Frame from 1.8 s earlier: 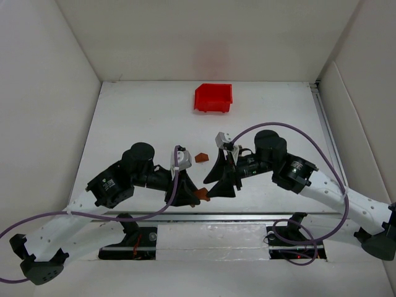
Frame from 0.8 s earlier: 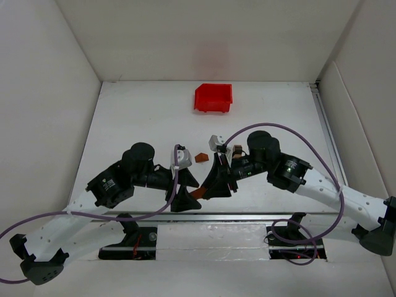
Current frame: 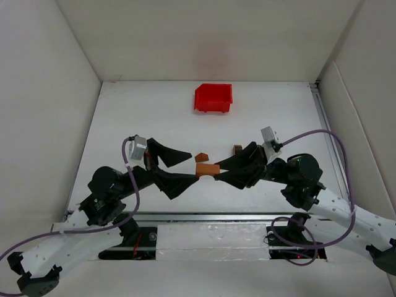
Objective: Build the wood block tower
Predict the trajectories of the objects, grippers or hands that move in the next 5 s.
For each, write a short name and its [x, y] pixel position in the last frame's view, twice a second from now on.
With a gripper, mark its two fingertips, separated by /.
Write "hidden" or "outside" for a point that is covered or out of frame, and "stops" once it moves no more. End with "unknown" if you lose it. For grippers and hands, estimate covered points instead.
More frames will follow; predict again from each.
orange wooden arch block: [207, 170] [206, 166] [205, 168] [204, 177] [205, 182] [205, 180] [205, 178] [204, 175] [213, 160] [234, 138] [237, 146]
robot's left gripper: [191, 154]/[199, 176] [198, 162]/[199, 168] [201, 161]/[202, 168] [201, 171]/[202, 178] [200, 174]/[201, 181] [200, 173]/[201, 180] [200, 172]/[201, 179] [199, 172]/[201, 179] [180, 148]/[196, 163] [152, 156]/[174, 160] [159, 158]/[182, 163]
robot's right gripper: [214, 173]/[213, 165] [212, 169]/[211, 160] [212, 175]/[208, 154] [216, 173]/[215, 151] [208, 176]/[207, 161] [210, 184]/[207, 167] [206, 185]/[204, 174] [205, 182]/[203, 174] [209, 160]/[211, 154] [233, 138]/[240, 137] [238, 140]/[245, 141]

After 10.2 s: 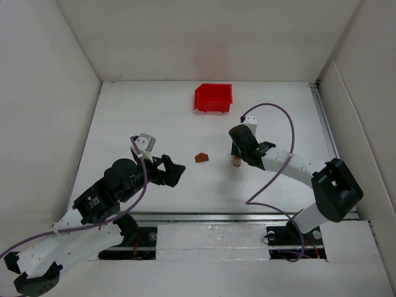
orange wooden triangular block: [202, 158] [202, 158] [202, 158] [202, 158] [202, 158] [202, 157] [203, 154] [207, 153] [205, 170] [204, 178] [206, 182]
robot's left gripper: [164, 159]/[185, 166] [164, 159]/[185, 167] [167, 159]/[189, 164] [180, 148]/[198, 163] [186, 142]/[195, 156] [193, 150]/[199, 162] [198, 153]/[201, 158] [198, 154]/[200, 158] [203, 174]/[204, 181] [201, 179]/[202, 185] [200, 183]/[201, 189]
robot's right gripper: [236, 147]/[243, 147] [235, 148]/[245, 148] [234, 129]/[246, 129] [236, 135]/[250, 130] [231, 142]/[243, 136] [232, 143]/[244, 136] [233, 142]/[245, 135] [240, 140]/[253, 133] [236, 166]/[239, 151] [212, 186]/[210, 170] [205, 188]/[204, 174]

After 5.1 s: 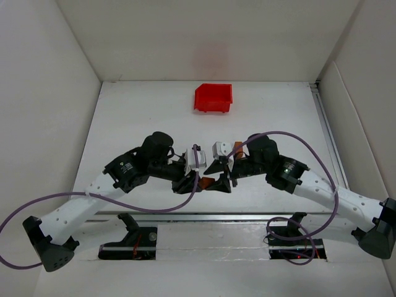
orange wooden triangular block: [206, 183] [208, 183] [207, 182] [210, 168] [227, 150] [222, 150] [207, 160] [200, 159] [198, 162] [199, 162] [195, 167]
robot's left gripper: [201, 183]/[202, 189] [203, 183]/[203, 190] [202, 182]/[203, 189] [187, 158]/[198, 183] [167, 155]/[186, 163] [186, 153]/[191, 161] [192, 154]/[193, 166] [196, 158]/[196, 165] [193, 157]/[194, 163] [196, 154]/[197, 161] [197, 153]/[199, 159]
robot's right gripper: [204, 188]/[203, 174] [204, 187]/[202, 174] [202, 184]/[202, 176] [206, 166]/[207, 158] [231, 140]/[237, 138] [222, 147]/[225, 141] [208, 156]/[207, 150] [200, 156]/[199, 150] [199, 160]/[197, 154] [201, 163]/[200, 155] [197, 172]/[196, 165]

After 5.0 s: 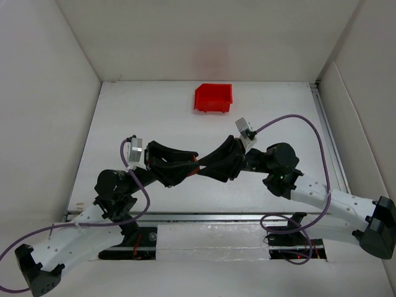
orange wooden triangular block: [194, 167] [194, 168] [194, 165] [196, 165] [201, 170] [206, 163] [220, 147] [238, 133] hidden hidden hidden
robot's left gripper: [197, 153]/[199, 159] [193, 147]/[197, 160] [183, 139]/[190, 158] [200, 151]/[203, 165] [203, 158]/[204, 164] [195, 144]/[201, 168] [154, 130]/[172, 130] [126, 157]/[146, 153] [142, 158]/[165, 156] stops
robot's right gripper: [197, 172]/[196, 165] [199, 173]/[198, 165] [196, 172]/[196, 165] [199, 169]/[199, 162] [206, 169]/[206, 162] [210, 165]/[209, 158] [220, 140]/[225, 136] [240, 129]/[246, 129] [237, 133]/[244, 133] [237, 135]/[244, 135] [238, 139]/[245, 139]

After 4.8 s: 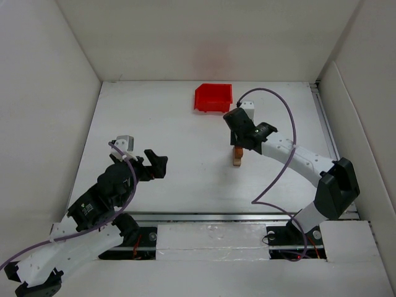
robot's left gripper: [143, 157]/[166, 157] [144, 157]/[168, 157] [146, 158]/[170, 158] [148, 158]/[171, 158] [148, 158]/[171, 159] [148, 158]/[171, 159] [148, 158]/[171, 159] [148, 158]/[171, 159] [148, 158]/[172, 160] [149, 158]/[172, 160] [134, 158]/[158, 155]
robot's right gripper: [237, 138]/[244, 138] [238, 139]/[245, 139] [237, 142]/[244, 142] [238, 142]/[245, 142] [238, 144]/[245, 143] [238, 144]/[245, 143] [238, 144]/[245, 143] [237, 144]/[244, 144] [238, 144]/[244, 144] [230, 142]/[251, 142] [265, 126]/[289, 129]

